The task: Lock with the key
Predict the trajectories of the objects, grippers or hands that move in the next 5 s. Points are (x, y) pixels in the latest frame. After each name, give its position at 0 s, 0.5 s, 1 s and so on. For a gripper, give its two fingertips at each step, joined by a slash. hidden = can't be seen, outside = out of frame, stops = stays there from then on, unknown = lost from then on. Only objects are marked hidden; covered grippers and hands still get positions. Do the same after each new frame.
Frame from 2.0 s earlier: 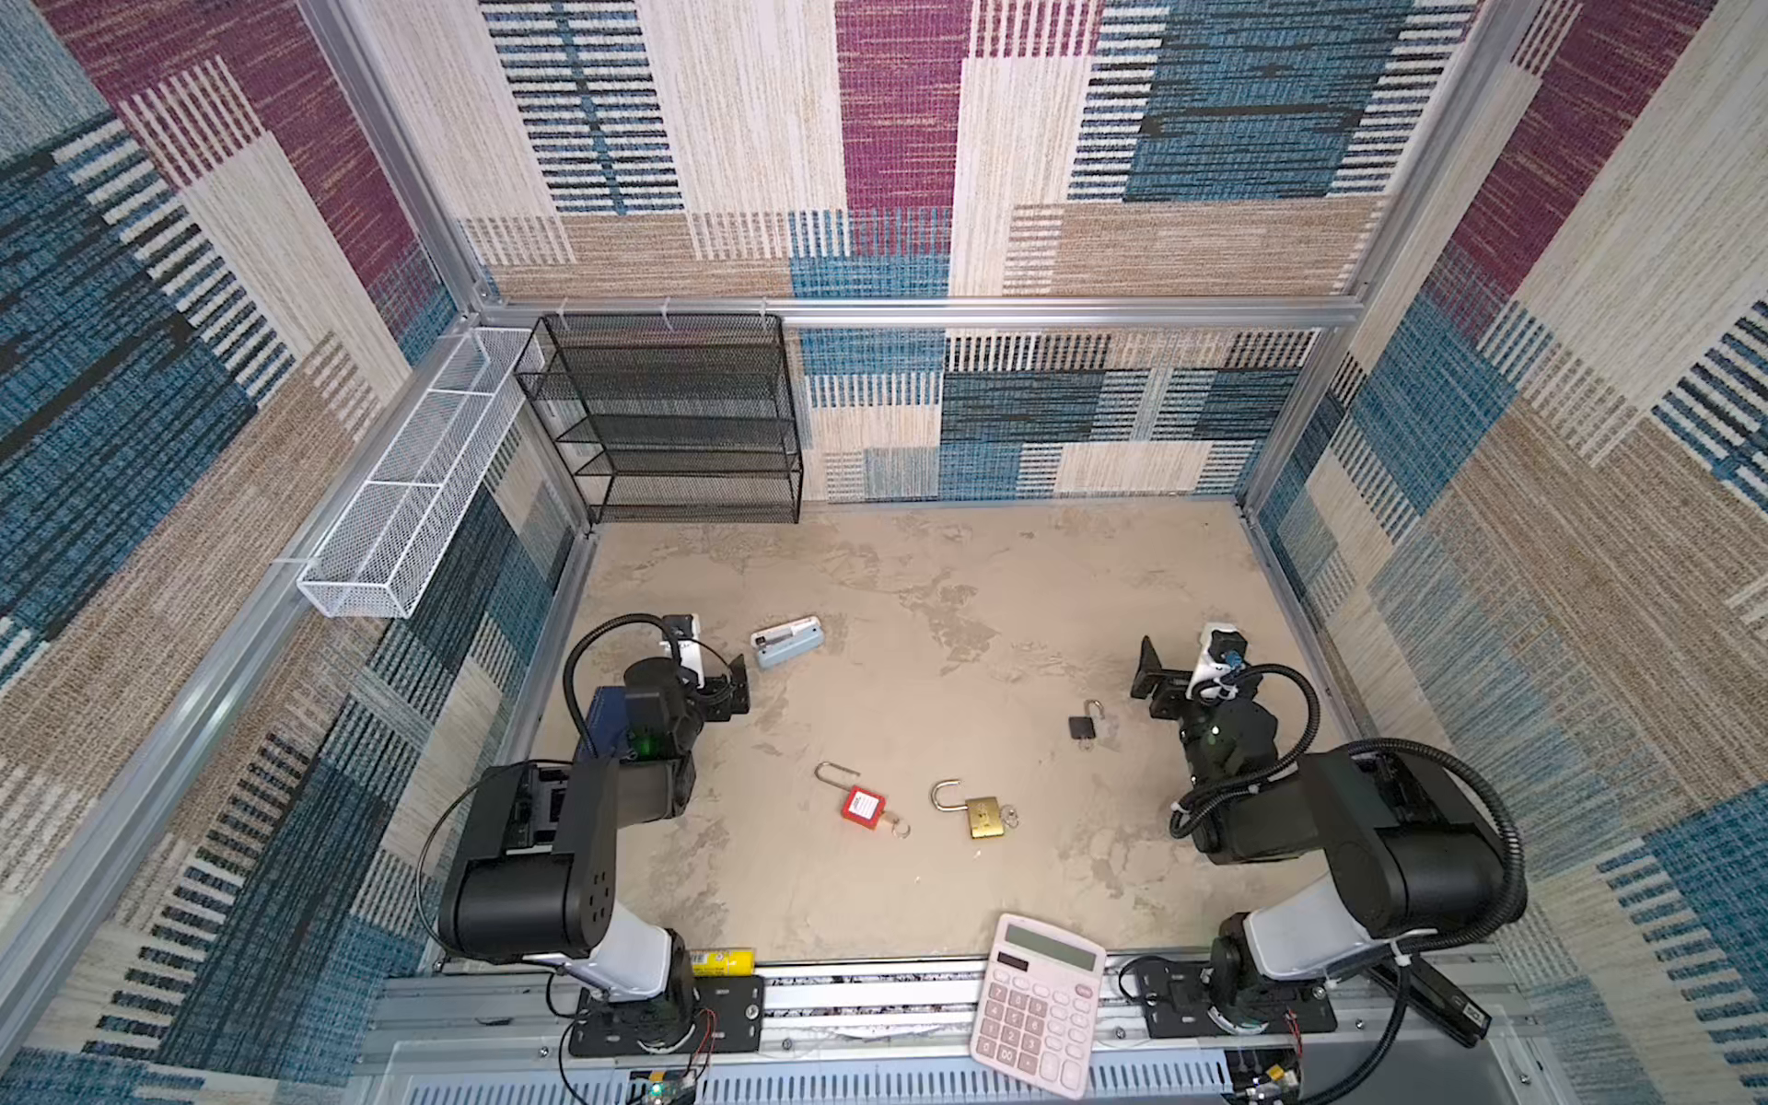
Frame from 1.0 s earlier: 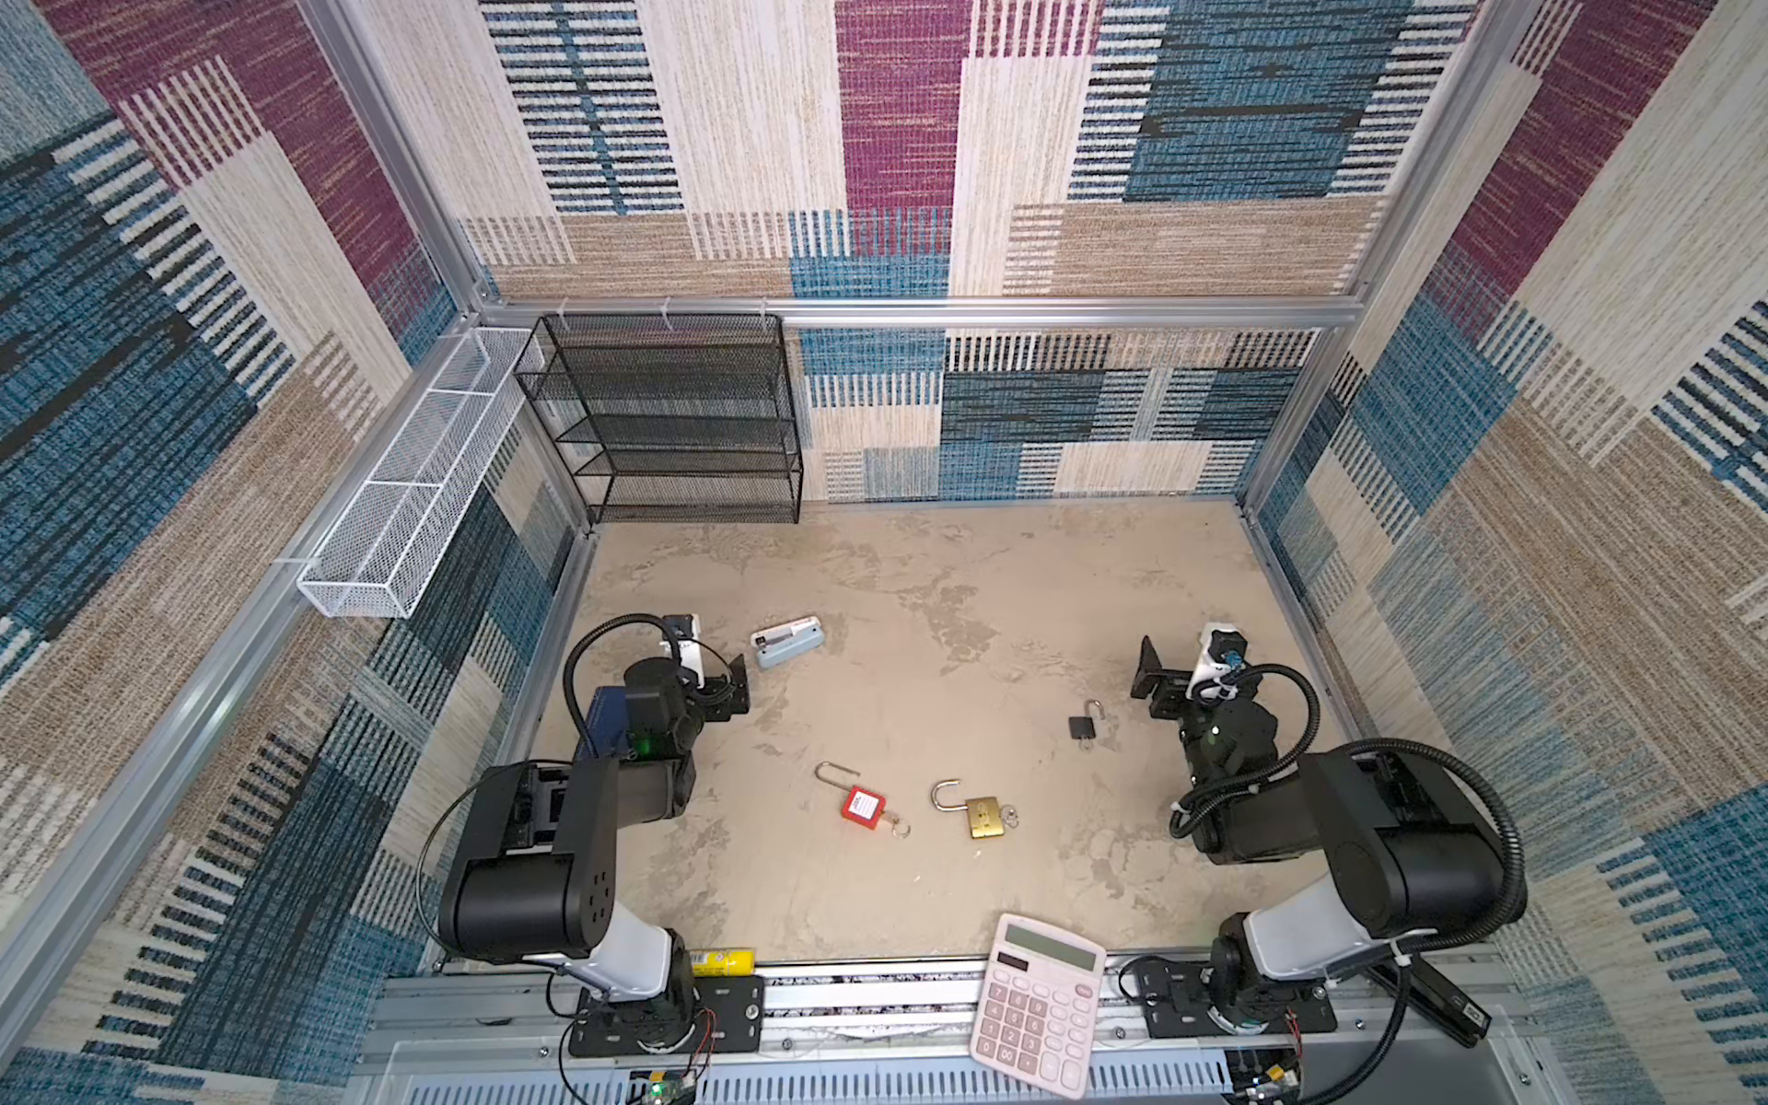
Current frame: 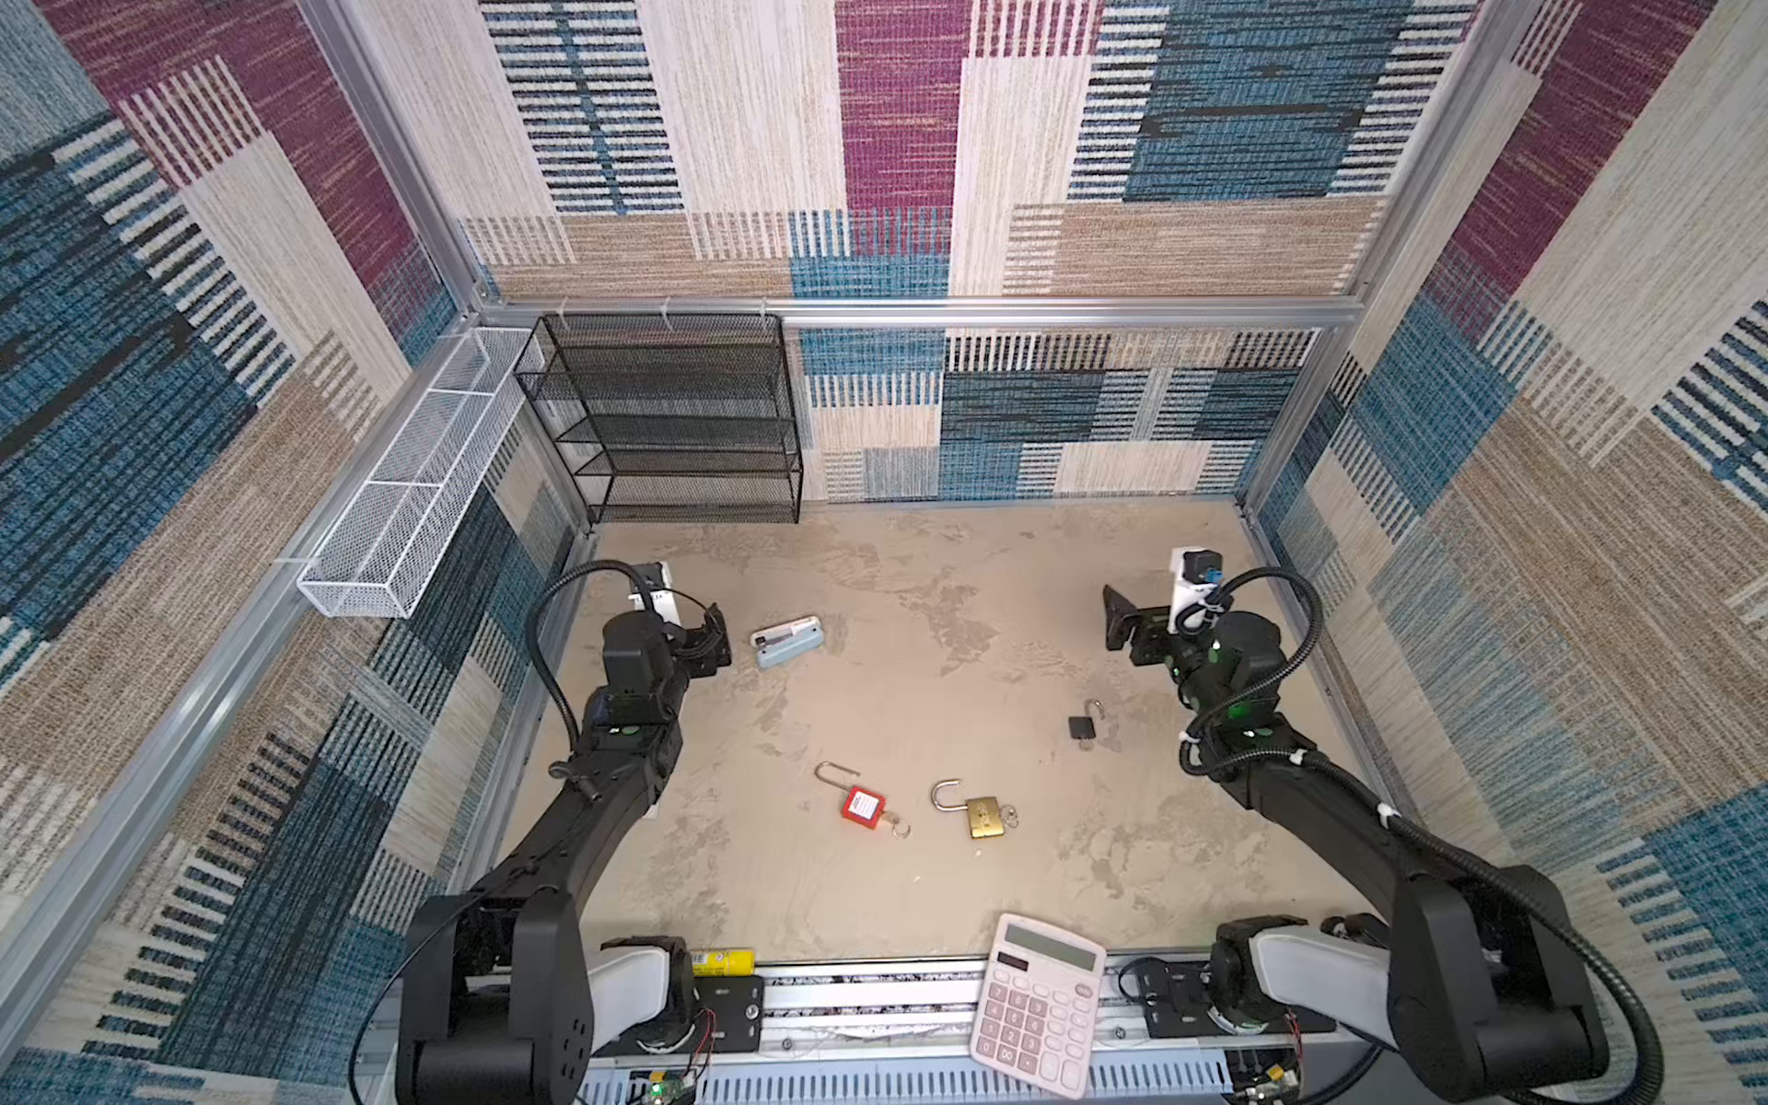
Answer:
red padlock: (856, 801) (856, 801) (856, 801) (856, 801) (854, 801) (865, 755) (898, 628) (942, 600) (983, 602) stops
small silver key: (898, 823) (898, 823) (898, 823) hidden hidden hidden hidden hidden (1052, 624) stops
robot's left gripper: (649, 617)/(715, 609) (704, 652)/(760, 643) (725, 685)/(777, 672) (739, 719)/(785, 699) (742, 729)/(784, 707) (776, 708)/(809, 695) (830, 649)/(860, 649) (835, 595)/(867, 643) (900, 578)/(916, 613) (931, 577)/(944, 603) (944, 594)/(945, 596)
robot's right gripper: (1104, 590)/(1175, 582) (922, 733)/(964, 673) (865, 806)/(883, 746) (856, 832)/(869, 779) (866, 822)/(872, 794) (878, 774)/(887, 745) (902, 645)/(916, 614) (956, 627)/(968, 593) (1003, 622)/(1016, 587) stops

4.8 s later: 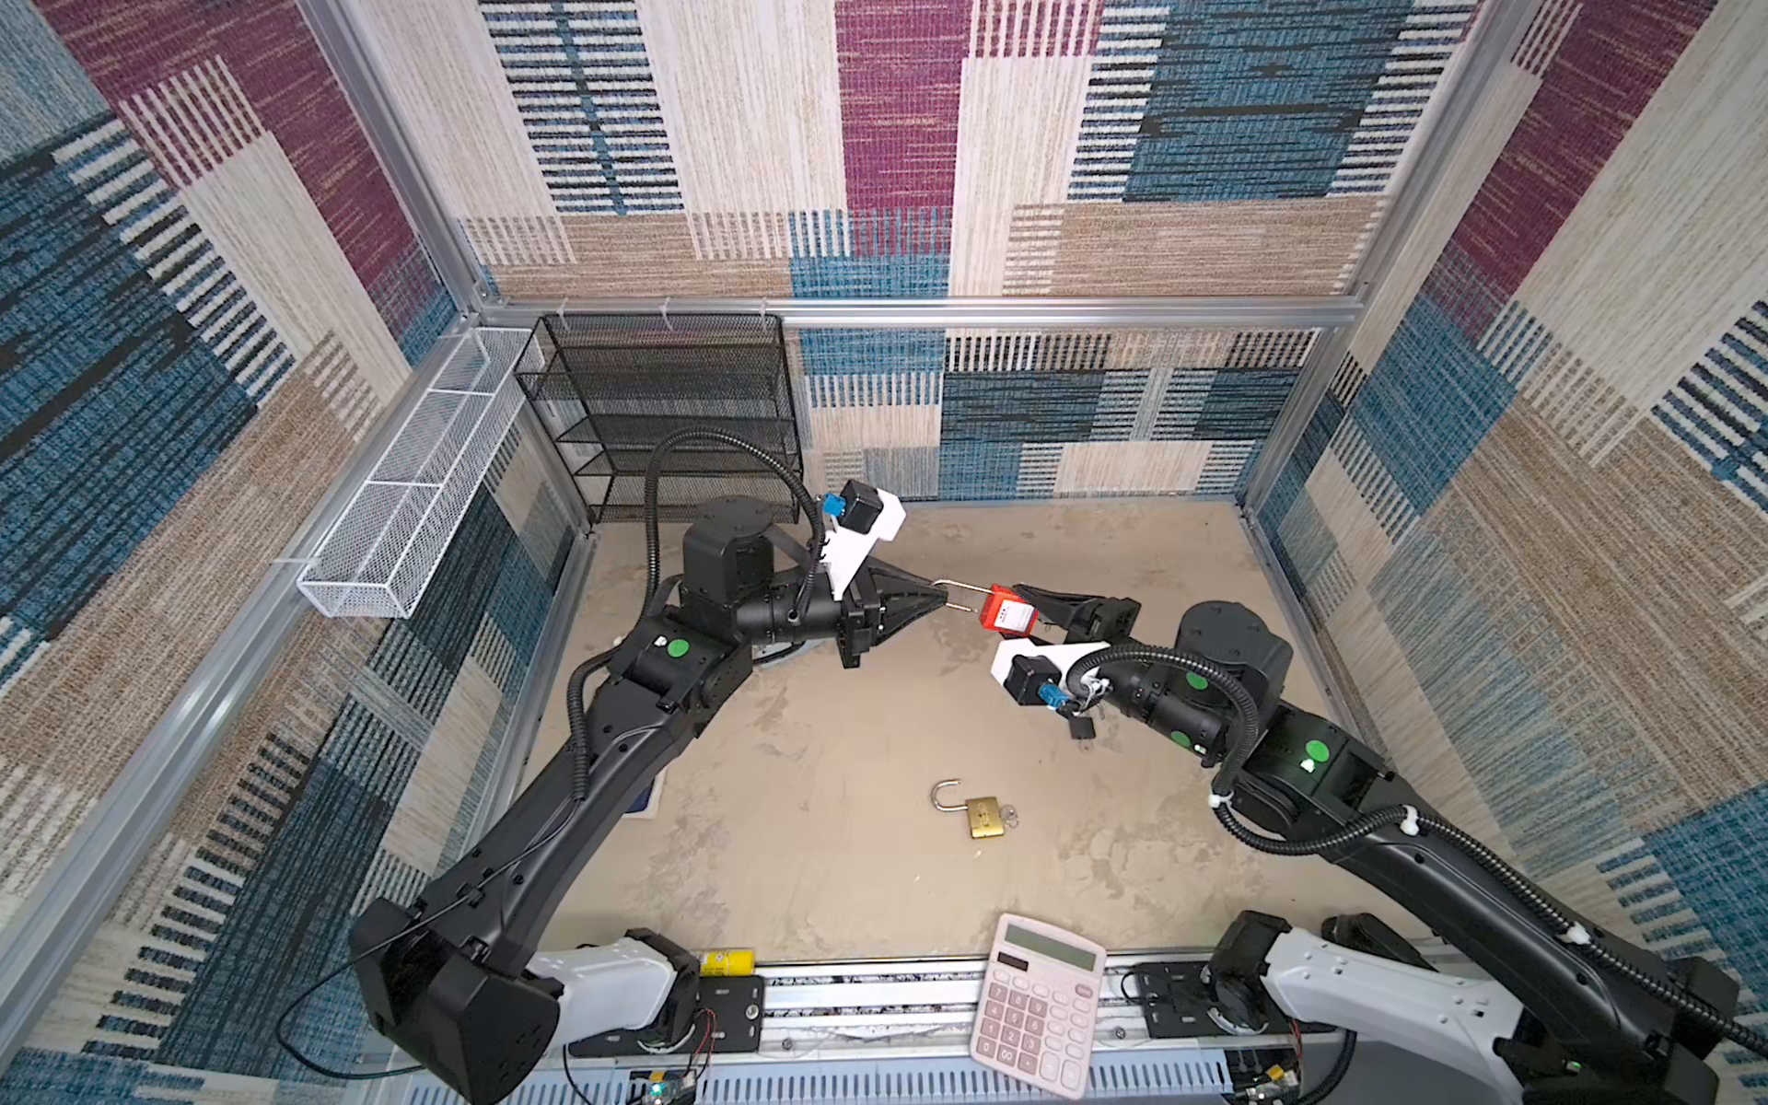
red padlock: (997, 608) (994, 602) (992, 595) (992, 588) (992, 582) (992, 580) (987, 578) (979, 569) (973, 560) stops
small silver key: (1047, 630) (1042, 624) (1039, 617) (1039, 608) (1039, 599) (1039, 597) (1032, 598) (1020, 589) (1015, 582) stops
robot's left gripper: (943, 593)/(945, 597) (942, 592)/(943, 593) (936, 594)/(937, 595) (932, 587)/(933, 588) (937, 583)/(938, 585) (943, 578)/(944, 580) (948, 578)/(949, 580) (946, 573)/(947, 574) (936, 556)/(962, 583) (952, 554)/(973, 574) (965, 550)/(979, 564)
robot's right gripper: (1002, 627)/(1014, 591) (997, 615)/(1010, 581) (997, 612)/(1010, 578) (992, 601)/(1005, 569) (997, 594)/(1010, 564) (991, 598)/(1005, 563) (982, 596)/(995, 561) (979, 590)/(992, 555) (971, 577)/(990, 543) stops

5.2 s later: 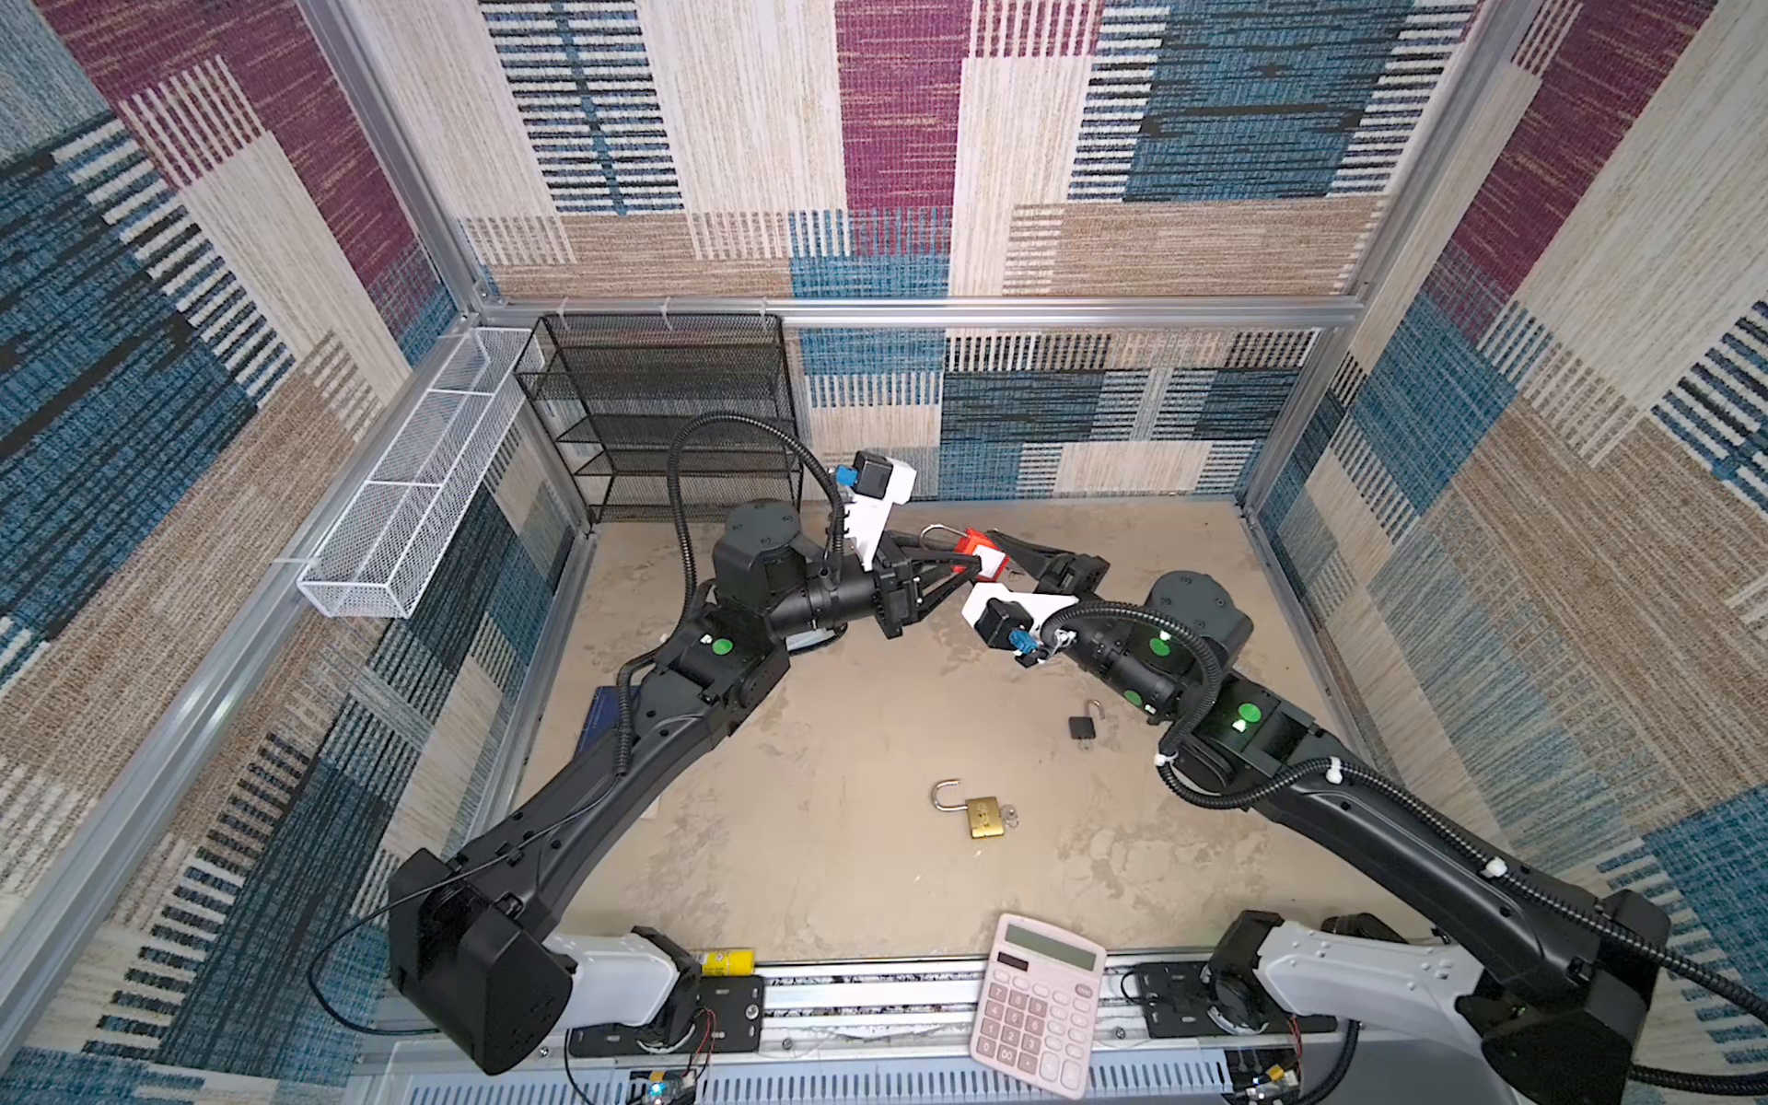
red padlock: (972, 552) (972, 555) (949, 524) (923, 464) stops
small silver key: (1017, 572) (1014, 575) (994, 542) (970, 470) (973, 475) stops
robot's left gripper: (970, 554)/(979, 562) (968, 558)/(975, 566) (942, 529)/(950, 538) (922, 460)/(925, 470) stops
robot's right gripper: (969, 572)/(987, 537) (957, 593)/(993, 522) (1008, 578)/(1072, 493) (1000, 487)/(1060, 410) (999, 457)/(1011, 448) (986, 471)/(989, 475) (987, 484)/(978, 486) (972, 492)/(963, 491) (967, 478)/(962, 479) stops

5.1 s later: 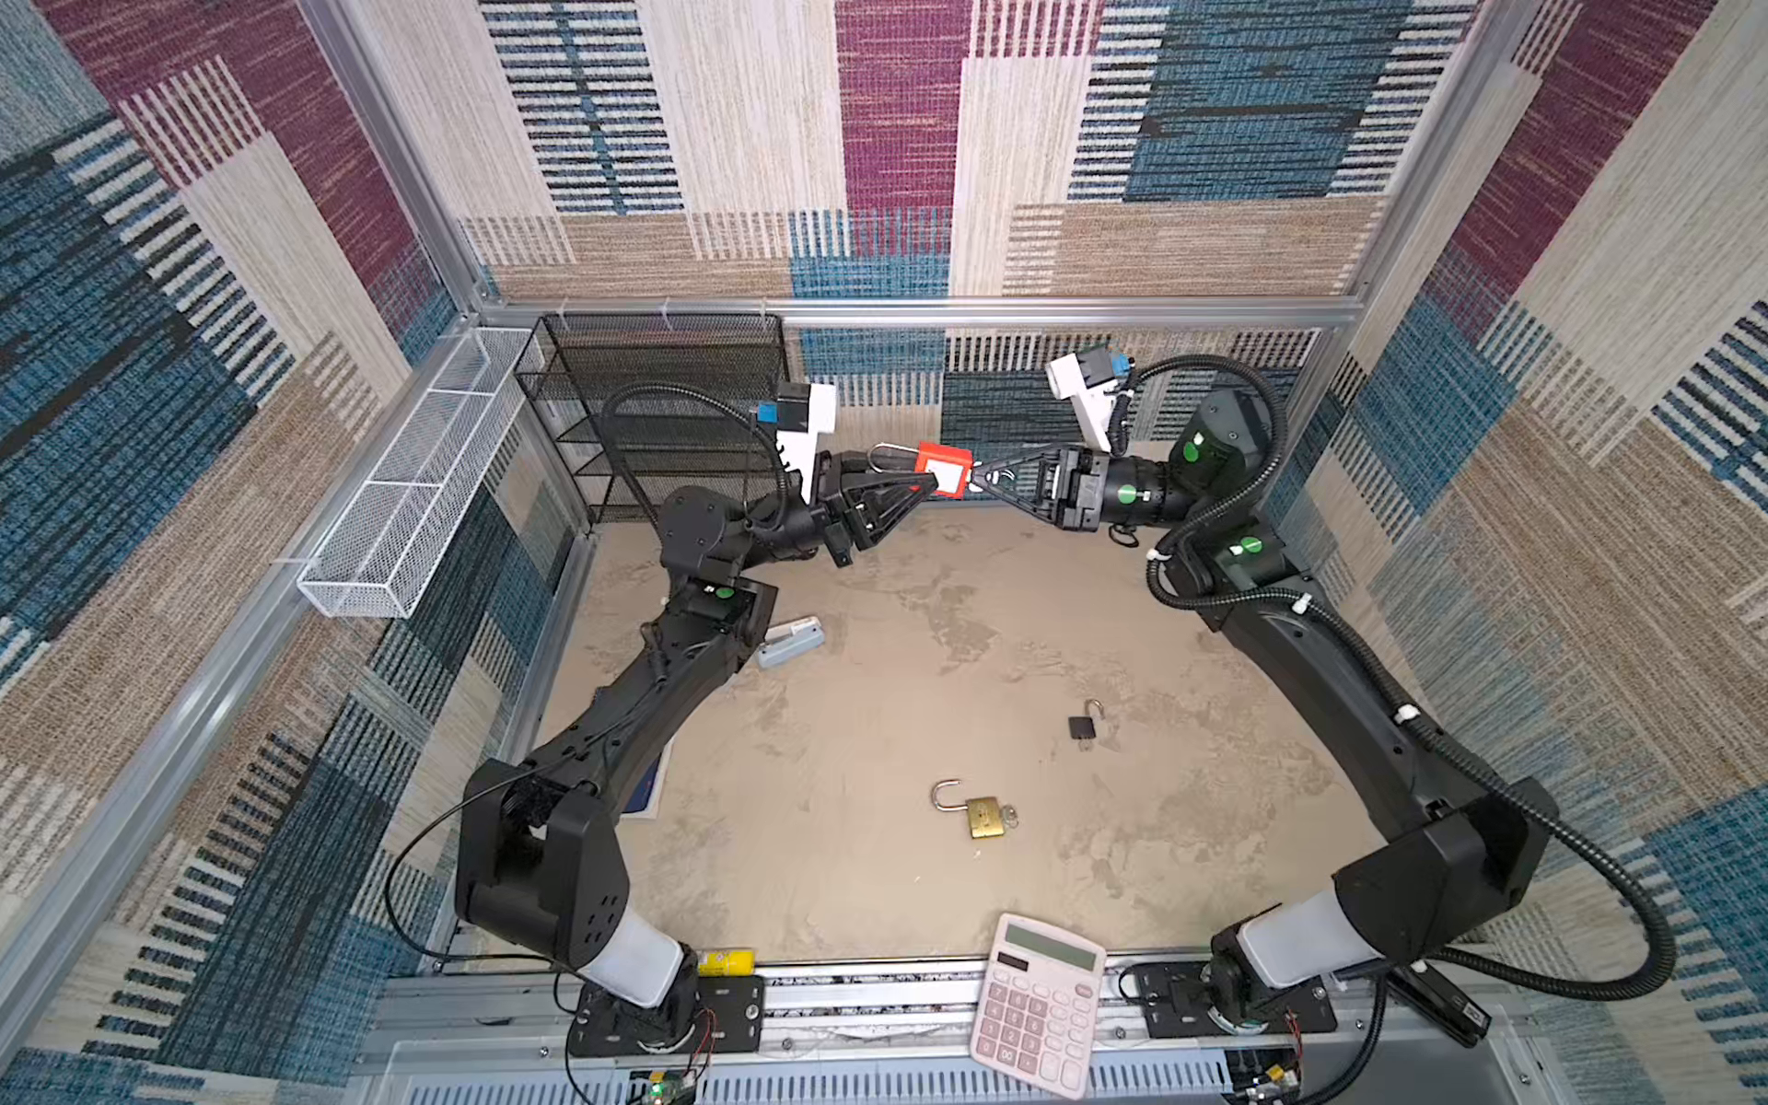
red padlock: (934, 470) (935, 470) (927, 467) (934, 541) (922, 667) (899, 723) (893, 740) (896, 736) (896, 729) stops
small silver key: (984, 481) (992, 486) (1004, 484) (1023, 485) (1041, 503) (1051, 507) (1059, 508) (1061, 509) (1061, 511) (1058, 519) (1048, 553)
robot's left gripper: (930, 466)/(932, 477) (938, 478)/(938, 488) (926, 460)/(928, 467) (929, 547)/(936, 553) (913, 687)/(921, 695) (886, 736)/(891, 744) (885, 739)/(888, 748) (888, 738)/(890, 747) (884, 725)/(888, 740) (878, 695)/(886, 728) (869, 649)/(887, 684)
robot's right gripper: (972, 475)/(972, 475) (990, 488)/(990, 486) (1022, 487)/(1023, 484) (1039, 482)/(1041, 479) (1047, 514)/(1050, 511) (1058, 513)/(1061, 511) (1065, 516)/(1069, 513) (1068, 517)/(1072, 514) (1069, 518)/(1072, 516) (1068, 519)/(1072, 516) (1057, 559)/(1060, 558)

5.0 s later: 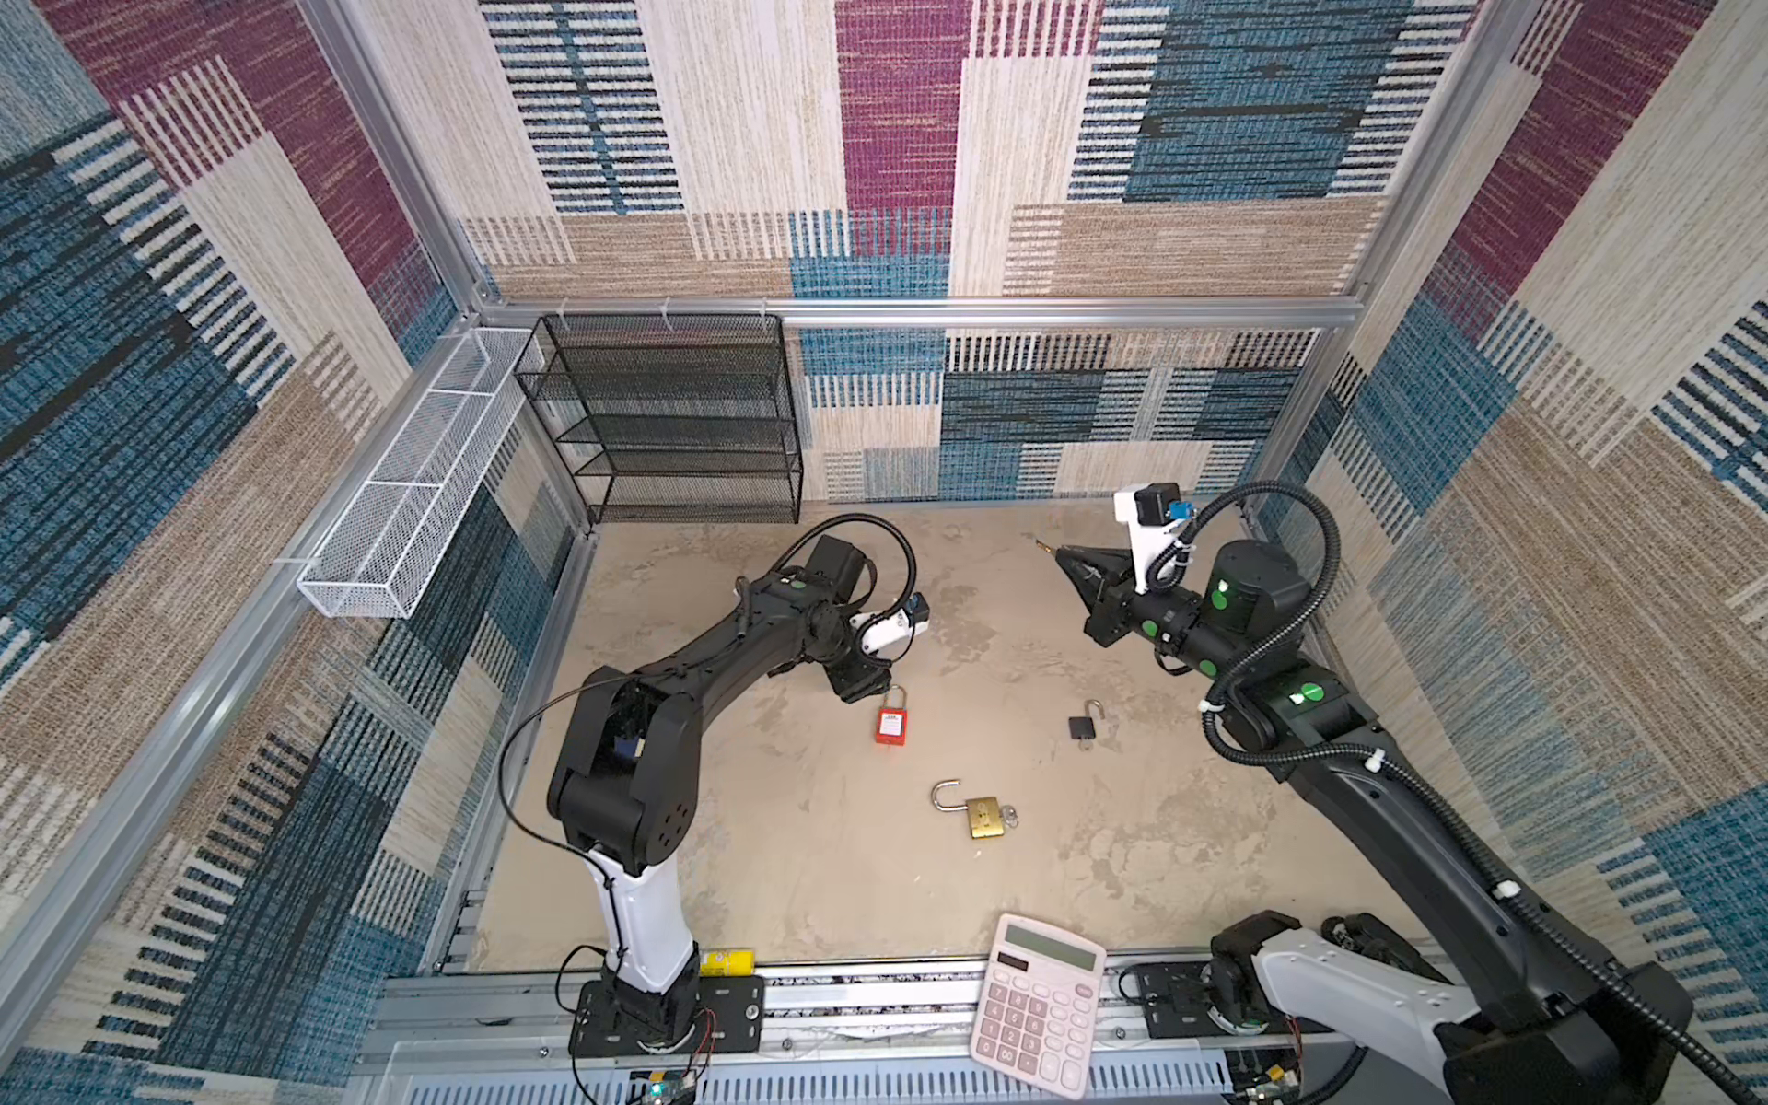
small silver key: (1050, 547) (1017, 641) (972, 707) hidden hidden hidden hidden hidden (914, 734) stops
robot's left gripper: (870, 654)/(886, 690) (856, 661)/(889, 675) (847, 654)/(883, 664) (834, 659)/(871, 670) (817, 656)/(854, 666) stops
robot's right gripper: (1058, 554)/(1061, 552) (1022, 644)/(1025, 646) (974, 706)/(975, 709) (942, 727)/(943, 730) (928, 723)/(929, 726) (921, 722)/(922, 727) (918, 707)/(924, 740) (907, 679)/(917, 746) (914, 686)/(926, 754) (932, 666)/(948, 732) (923, 645)/(944, 705)

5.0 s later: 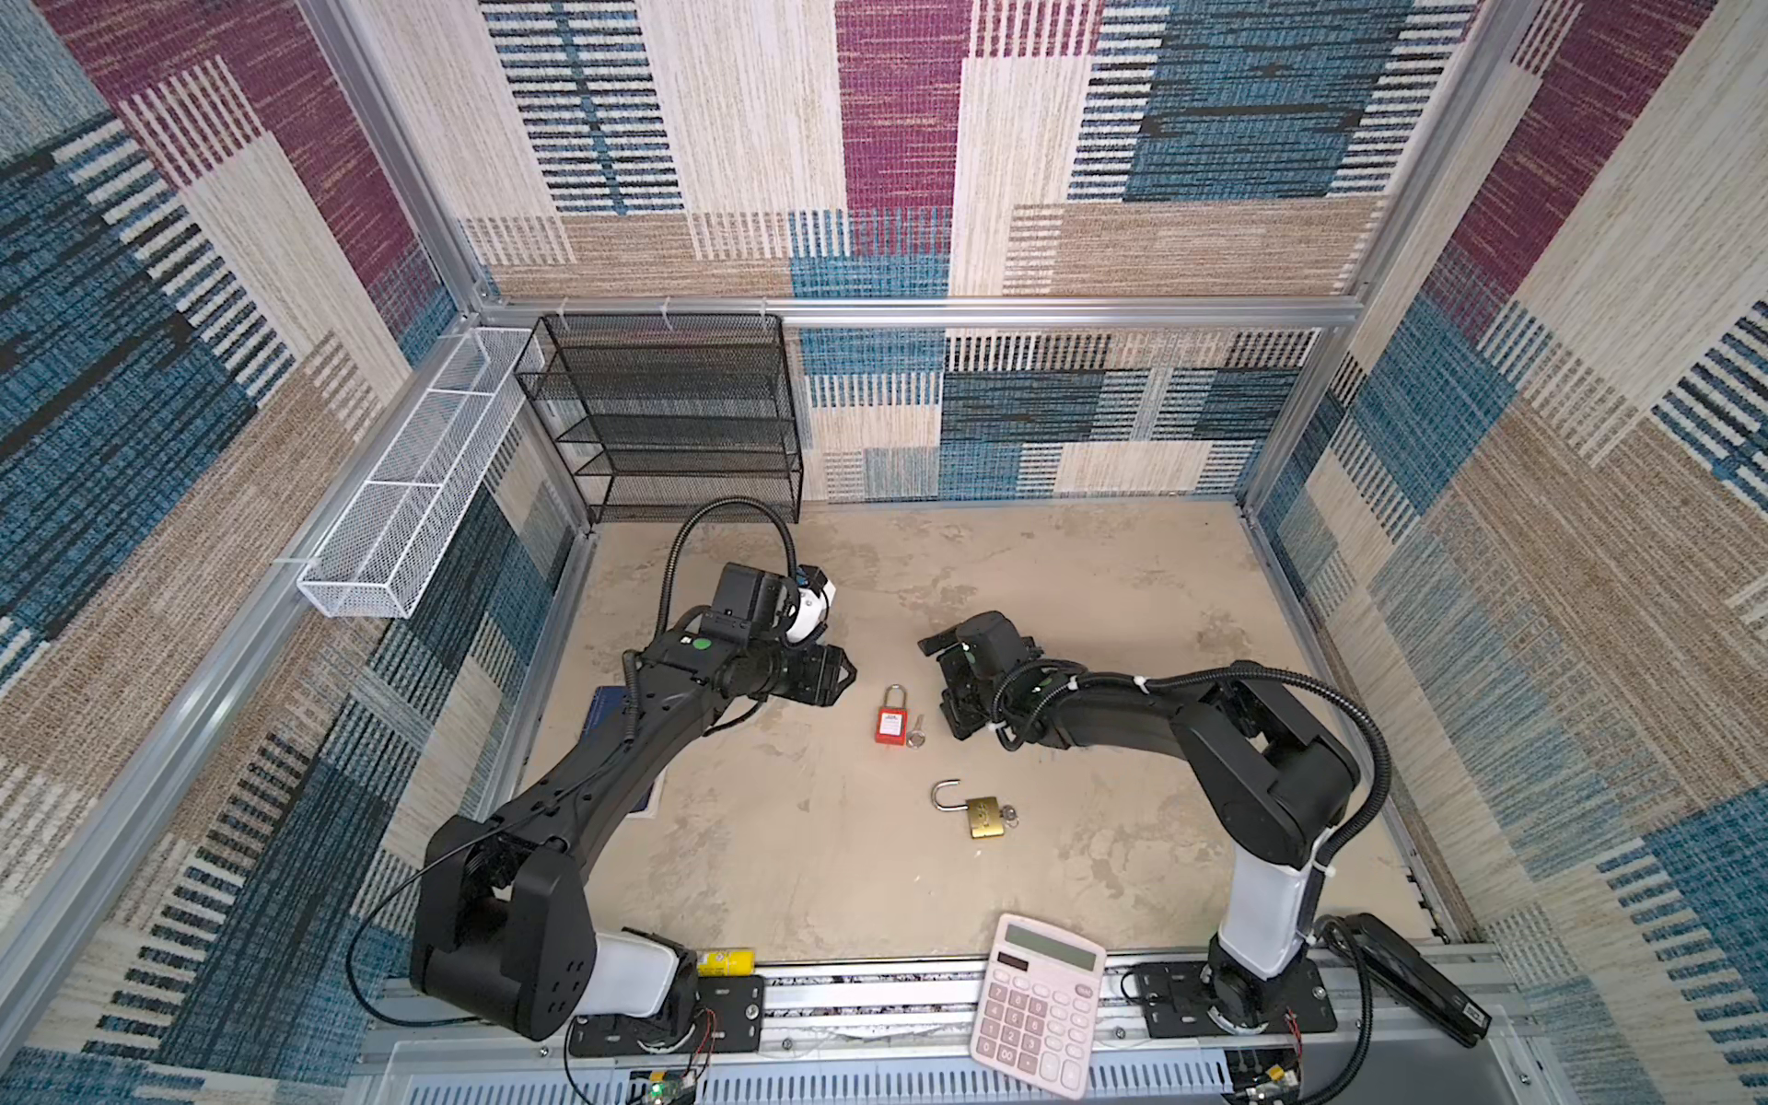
robot's left gripper: (818, 667)/(854, 676) (819, 668)/(855, 677) (818, 671)/(854, 680) (825, 690)/(860, 699) (831, 724)/(865, 733) (834, 740)/(867, 747) (856, 775)/(888, 780) (874, 783)/(904, 787) (870, 800)/(900, 800) (878, 807)/(907, 805) (885, 800)/(913, 798)
robot's right gripper: (923, 645)/(944, 705) (887, 642)/(911, 698) (884, 642)/(908, 697) (929, 614)/(980, 646) (984, 726)/(1048, 739) (982, 789)/(1035, 816) (959, 788)/(1004, 817) (960, 780)/(1004, 808) (960, 802)/(1003, 831) (947, 810)/(988, 837) (962, 805)/(996, 823)

